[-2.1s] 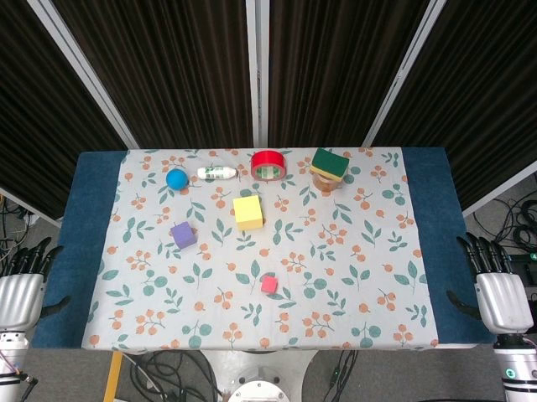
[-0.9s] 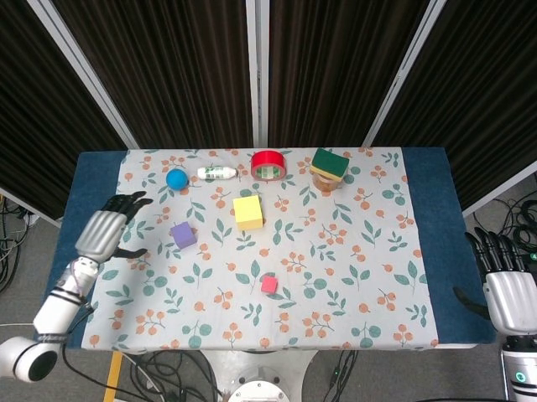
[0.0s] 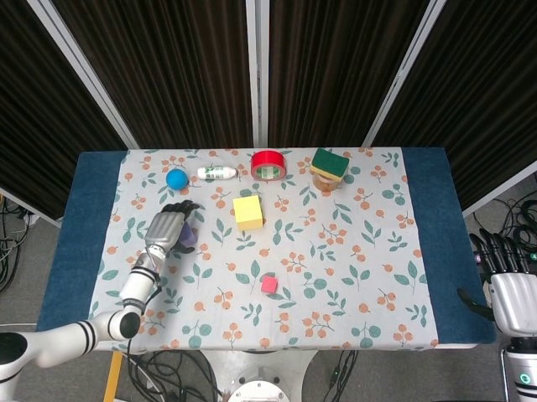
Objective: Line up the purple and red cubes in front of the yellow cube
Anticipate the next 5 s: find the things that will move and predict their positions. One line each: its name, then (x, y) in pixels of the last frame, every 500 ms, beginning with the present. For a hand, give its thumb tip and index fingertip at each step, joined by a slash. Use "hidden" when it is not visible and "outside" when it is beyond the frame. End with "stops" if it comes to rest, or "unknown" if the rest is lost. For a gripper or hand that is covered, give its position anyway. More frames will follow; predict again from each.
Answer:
purple cube: (184, 235) (179, 234) (183, 234) (181, 234) (205, 238) (239, 241) (257, 242) (259, 242) (256, 242) (255, 242) hidden
left robot hand: (194, 249)/(200, 208) (178, 246)/(178, 217) (182, 249)/(182, 221) (183, 245)/(183, 222) (206, 250)/(207, 226) (238, 253)/(244, 229) (255, 255)/(262, 231) (257, 255)/(265, 231) (254, 255)/(262, 232) (254, 255)/(266, 225) (259, 257)/(278, 220)
right robot hand: (458, 290)/(470, 234) (457, 291)/(469, 236) (459, 291)/(471, 237) (461, 292)/(475, 237) (463, 293)/(477, 239) (467, 296)/(483, 240) (468, 296)/(484, 241) (470, 297)/(486, 242) stops

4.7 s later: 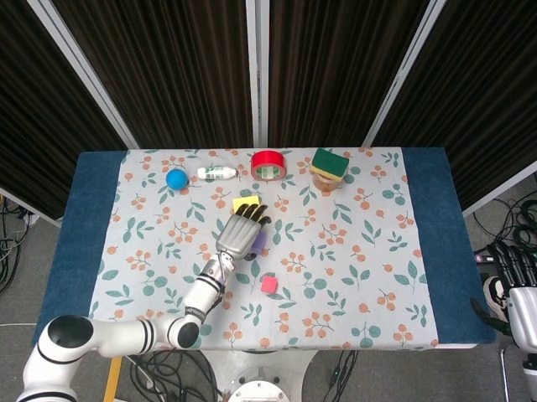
left robot hand: (256, 255)/(270, 221) (261, 258)/(284, 220) (265, 258)/(293, 218) (266, 252)/(290, 211) (264, 247)/(287, 205) (262, 246)/(285, 204) (259, 249)/(284, 207) (249, 278)/(274, 249) (250, 292)/(276, 270) (256, 300)/(283, 281) (266, 301)/(293, 283)

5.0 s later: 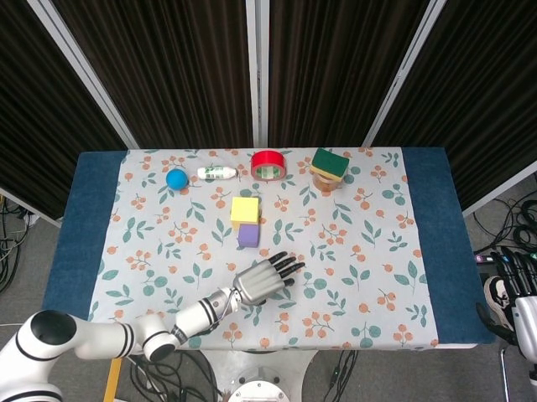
red cube: hidden (270, 283) (269, 283) (267, 281) (263, 271) (258, 257) (257, 258) (257, 258) hidden hidden hidden
left robot hand: (266, 301)/(293, 283) (266, 293)/(286, 275) (264, 289)/(279, 273) (262, 287)/(276, 273) (258, 276)/(272, 263) (253, 263)/(268, 249) (254, 264)/(274, 243) (266, 267)/(289, 240) (269, 270)/(297, 239) (263, 267)/(291, 236) (256, 266)/(284, 235)

